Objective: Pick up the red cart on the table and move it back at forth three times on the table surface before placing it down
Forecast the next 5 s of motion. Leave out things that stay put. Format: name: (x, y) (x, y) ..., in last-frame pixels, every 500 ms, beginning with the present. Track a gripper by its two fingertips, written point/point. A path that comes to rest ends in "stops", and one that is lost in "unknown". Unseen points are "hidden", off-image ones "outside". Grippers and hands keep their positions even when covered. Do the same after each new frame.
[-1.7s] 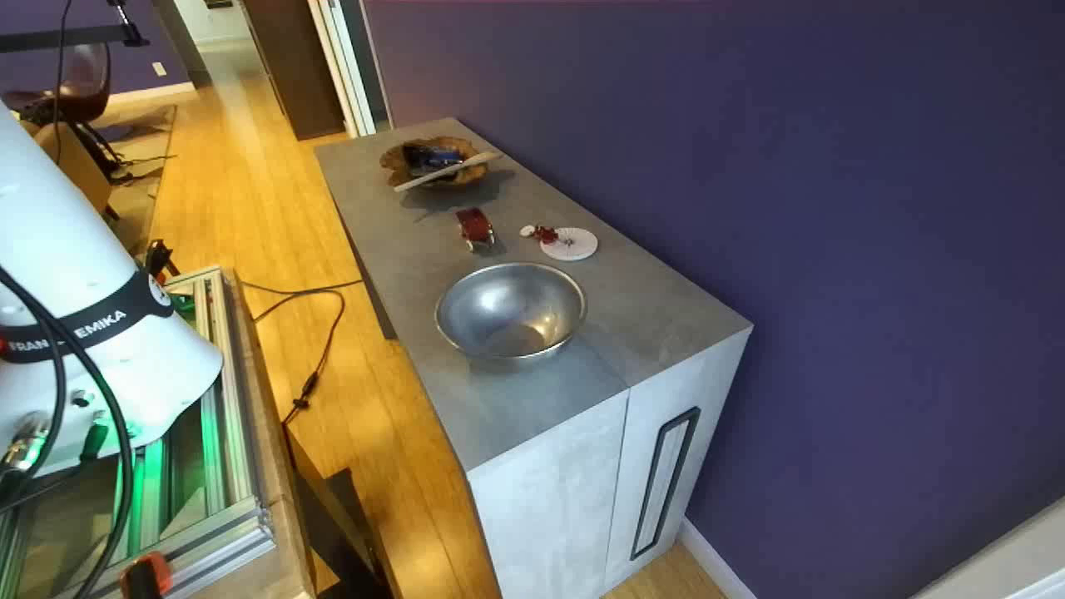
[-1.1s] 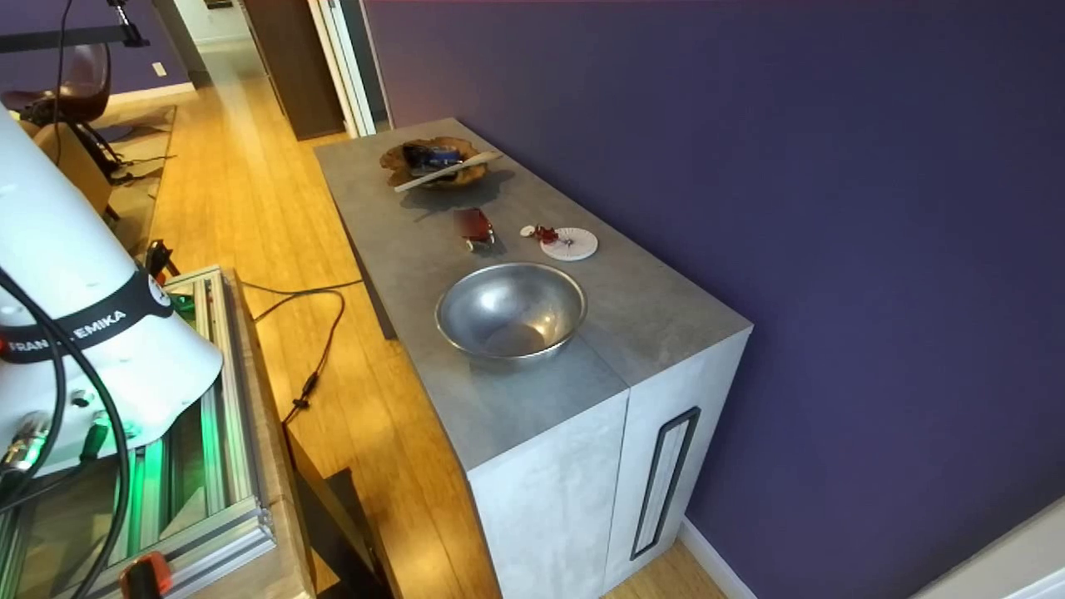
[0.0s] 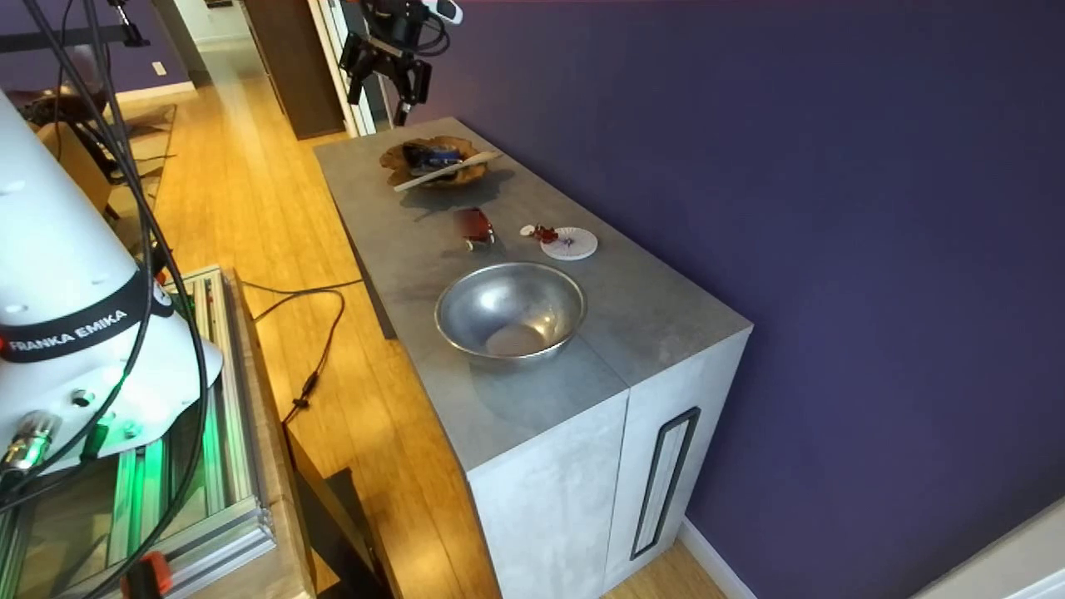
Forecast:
gripper: (398, 125)/(356, 106) (411, 129)/(366, 112) (452, 150)/(404, 145) (468, 160)/(420, 160) (474, 169)/(427, 174) (482, 192)/(437, 199) (489, 201)/(446, 211) (496, 208)/(454, 220) (496, 214)/(461, 225) (491, 218)/(467, 226) (487, 202)/(462, 210)

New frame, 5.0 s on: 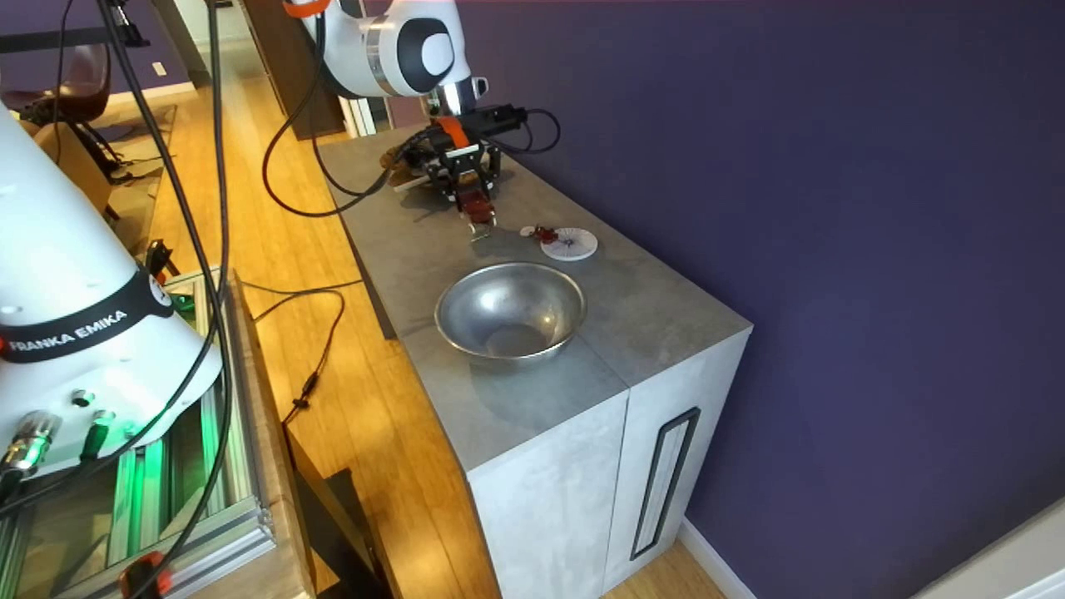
red toy cart: (476, 208) (440, 216) (428, 217) (421, 218) (421, 221) (419, 226) (424, 223) (439, 227) (447, 232) (439, 231) (424, 226)
gripper: (487, 202)/(462, 210) (452, 210)/(427, 218) (433, 209)/(408, 218) (433, 210)/(408, 220) (433, 211)/(408, 220) (431, 218)/(407, 226) (434, 214)/(410, 223) (450, 219)/(426, 228) (459, 232)/(434, 241) (455, 231)/(431, 240) (427, 227)/(403, 233)

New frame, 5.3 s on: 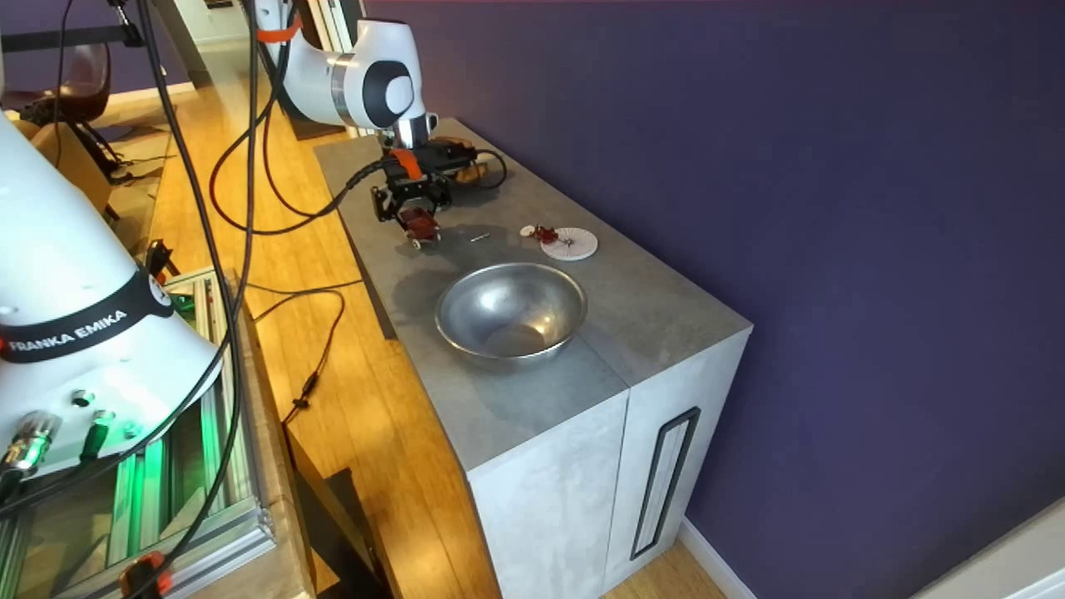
red toy cart: (419, 225) (432, 230) (439, 240) (443, 245) (427, 240) (409, 232) (410, 232) (425, 240) (439, 250) (445, 252) (429, 246)
gripper: (430, 227)/(406, 234) (443, 231)/(419, 238) (453, 240)/(428, 246) (458, 249)/(432, 255) (444, 243)/(419, 249) (417, 234)/(392, 240) (420, 235)/(395, 240) (438, 242)/(413, 248) (451, 252)/(426, 259) (457, 256)/(431, 263) (440, 250)/(415, 256)

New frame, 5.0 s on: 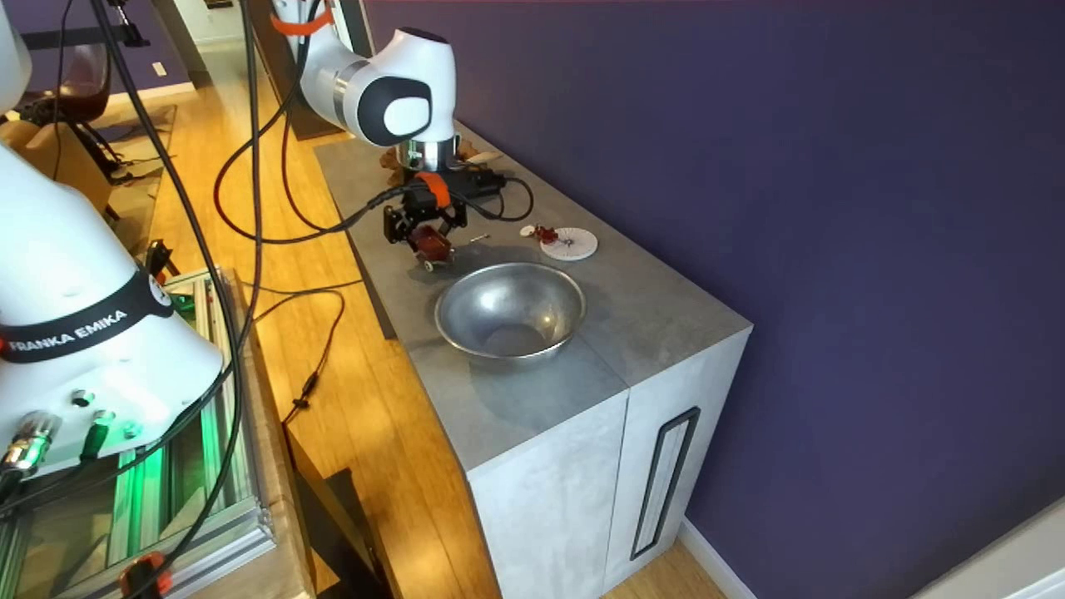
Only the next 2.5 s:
gripper: (440, 250)/(415, 256) (435, 250)/(406, 256) (436, 249)/(392, 257) (439, 226)/(392, 236) (428, 182)/(376, 186) (397, 135)/(348, 131)

